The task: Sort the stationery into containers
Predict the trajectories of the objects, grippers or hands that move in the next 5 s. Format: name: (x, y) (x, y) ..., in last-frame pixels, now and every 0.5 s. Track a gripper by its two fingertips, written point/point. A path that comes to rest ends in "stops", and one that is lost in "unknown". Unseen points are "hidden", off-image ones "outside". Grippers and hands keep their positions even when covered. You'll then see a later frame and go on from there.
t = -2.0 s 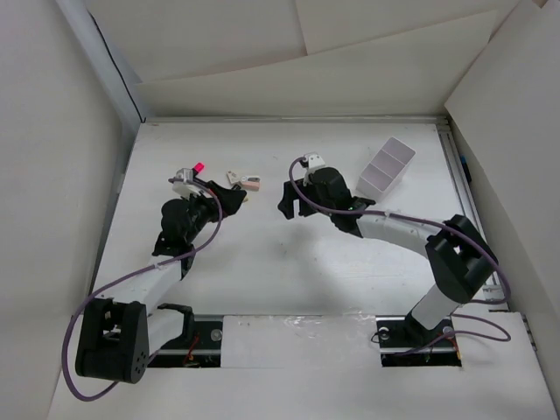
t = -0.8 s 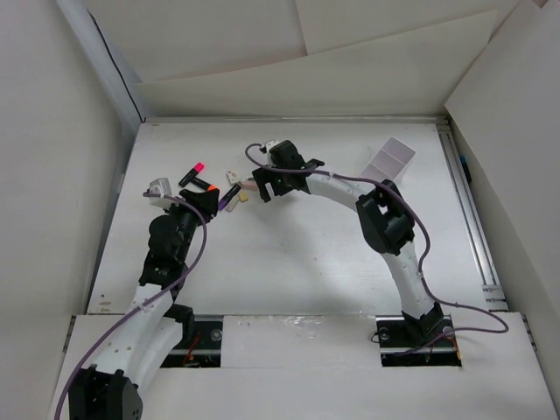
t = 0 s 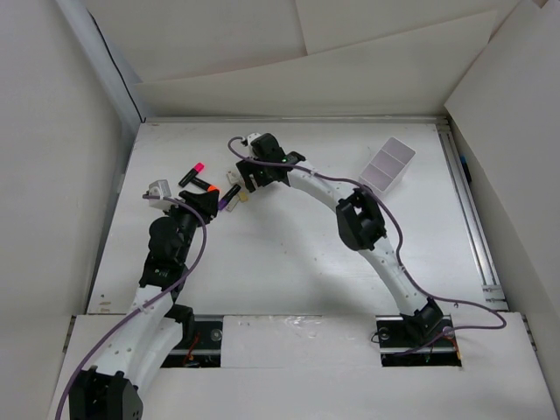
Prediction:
pink mini stapler: (250, 183) hidden hidden hidden (377, 120) hidden hidden hidden hidden hidden hidden
left gripper: (207, 192)/(218, 191) (207, 193)/(217, 192) (212, 194)/(224, 191) (218, 195)/(230, 191) (223, 196)/(237, 191) stops
right gripper: (251, 192)/(262, 186) (247, 192)/(256, 186) (288, 174)/(296, 168) (329, 155)/(337, 149) (370, 137)/(377, 130) (387, 147)/(394, 144) (391, 150)/(398, 148) (389, 153)/(396, 150) (388, 155)/(396, 152) (387, 155)/(397, 157) (386, 155)/(398, 161)

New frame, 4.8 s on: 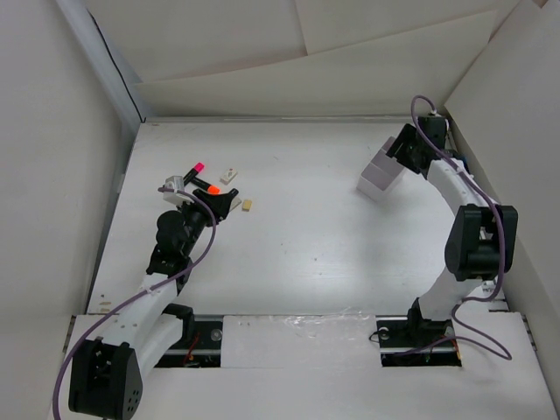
left gripper: (223, 196)/(237, 191) (223, 196)/(237, 191) (222, 192)/(237, 191) (220, 181)/(239, 184) (219, 174)/(241, 176) (222, 175)/(242, 175) (224, 176)/(238, 179) (225, 175)/(236, 180) (233, 167)/(243, 170) (273, 202)/(280, 208) (284, 210)/(290, 216)
right gripper: (387, 155)/(399, 161) (386, 155)/(396, 161) (323, 186)/(334, 194) (311, 198)/(325, 210) (315, 201)/(329, 214) (321, 199)/(335, 213) (325, 196)/(339, 211) (329, 194)/(342, 210) (329, 194)/(341, 209) (316, 200)/(332, 211) (303, 204)/(318, 213)

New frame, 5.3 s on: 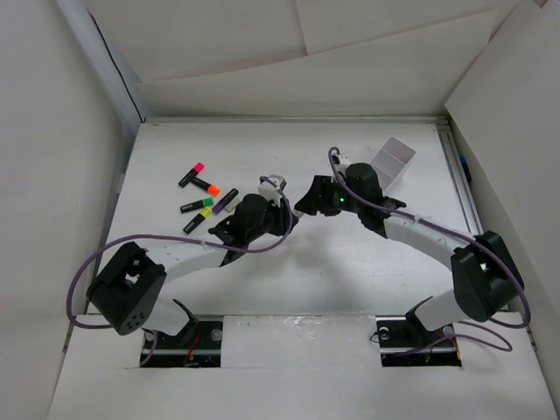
small white staple box: (295, 215) (297, 214) (298, 213) (318, 196) hidden hidden hidden hidden hidden hidden hidden
left gripper: (291, 214)/(297, 220) (291, 215)/(297, 221) (283, 204)/(297, 221) (272, 201)/(291, 215) (265, 200)/(286, 214) (264, 199)/(285, 214) (263, 199)/(284, 214) (261, 199)/(283, 213) (253, 196)/(270, 210) (245, 199)/(260, 210) (242, 203)/(256, 210)
right gripper: (295, 207)/(310, 214) (295, 205)/(304, 211) (294, 204)/(303, 210) (317, 187)/(325, 194) (398, 139)/(404, 145) (391, 144)/(399, 150) (389, 147)/(397, 152) (386, 147)/(397, 153) (373, 155)/(384, 163) (348, 179)/(358, 192) (335, 190)/(346, 207)

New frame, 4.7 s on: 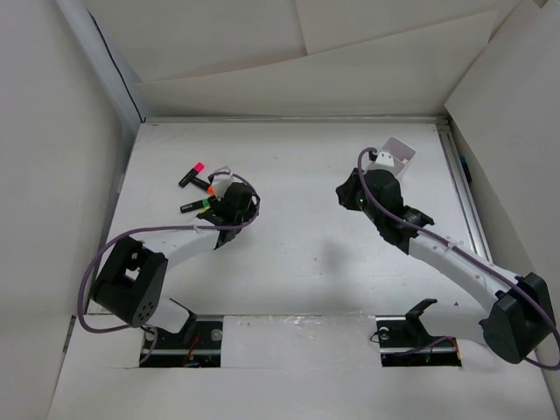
small yellow eraser: hidden hidden hidden hidden hidden hidden hidden (302, 223) (305, 222) (307, 221) (312, 215)
left gripper: (242, 201)/(256, 210) (242, 204)/(255, 210) (242, 203)/(254, 209) (243, 203)/(252, 208) (254, 209)/(261, 214) (268, 215)/(275, 219) (286, 218)/(291, 223) (298, 220)/(302, 226) (300, 219)/(305, 225) (302, 219)/(306, 225) (302, 209)/(311, 220)
right gripper: (337, 190)/(347, 207) (334, 191)/(345, 207) (333, 191)/(344, 208) (331, 192)/(342, 208) (329, 193)/(339, 207) (332, 194)/(343, 204) (317, 204)/(329, 210) (307, 211)/(319, 215) (306, 212)/(317, 217) (306, 212)/(314, 218) (310, 209)/(316, 215)

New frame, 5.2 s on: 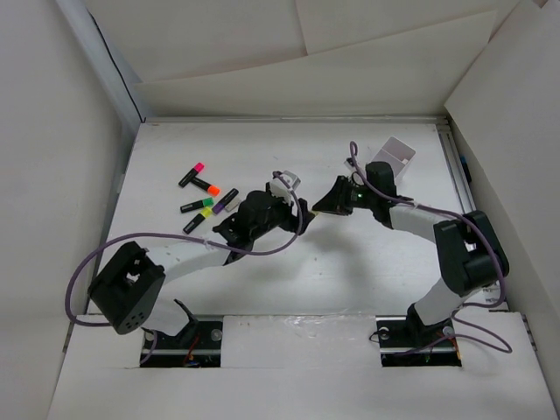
small yellow eraser: (315, 212) (358, 177) hidden hidden hidden hidden hidden hidden hidden hidden hidden
left gripper: (303, 201)/(314, 217) (281, 185)/(296, 200) (273, 183)/(287, 199) (272, 183)/(283, 201) (266, 183)/(278, 201) (240, 191)/(254, 200) (231, 200)/(245, 206) (228, 201)/(243, 207) (228, 201)/(240, 207) (231, 202)/(239, 208) (234, 203)/(242, 208)
right gripper: (312, 207)/(318, 213) (359, 172)/(364, 179) (387, 153)/(393, 159) (383, 160)/(390, 165) (377, 160)/(386, 168) (356, 180)/(364, 195) (340, 191)/(349, 206) (335, 192)/(346, 207) stops

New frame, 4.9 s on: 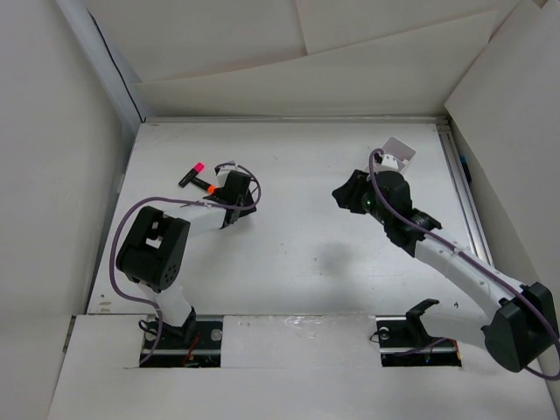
grey-white eraser: hidden hidden hidden (298, 219) (305, 221) (308, 222) (306, 219) (316, 206) (345, 181) hidden hidden
left gripper: (234, 203)/(242, 208) (236, 204)/(244, 209) (267, 217)/(275, 222) (289, 221)/(295, 228) (298, 223)/(304, 229) (301, 223)/(307, 229) (301, 219)/(307, 224) (301, 209)/(311, 223) (294, 198)/(307, 216) (284, 195)/(302, 213) (279, 194)/(300, 213)
right gripper: (333, 192)/(343, 207) (329, 195)/(340, 209) (316, 203)/(329, 214) (310, 205)/(326, 213) (307, 209)/(321, 215) (306, 213)/(316, 217) (303, 213)/(311, 218) (314, 199)/(321, 206) (346, 174)/(353, 182) (370, 164)/(377, 170) (377, 158)/(386, 166)

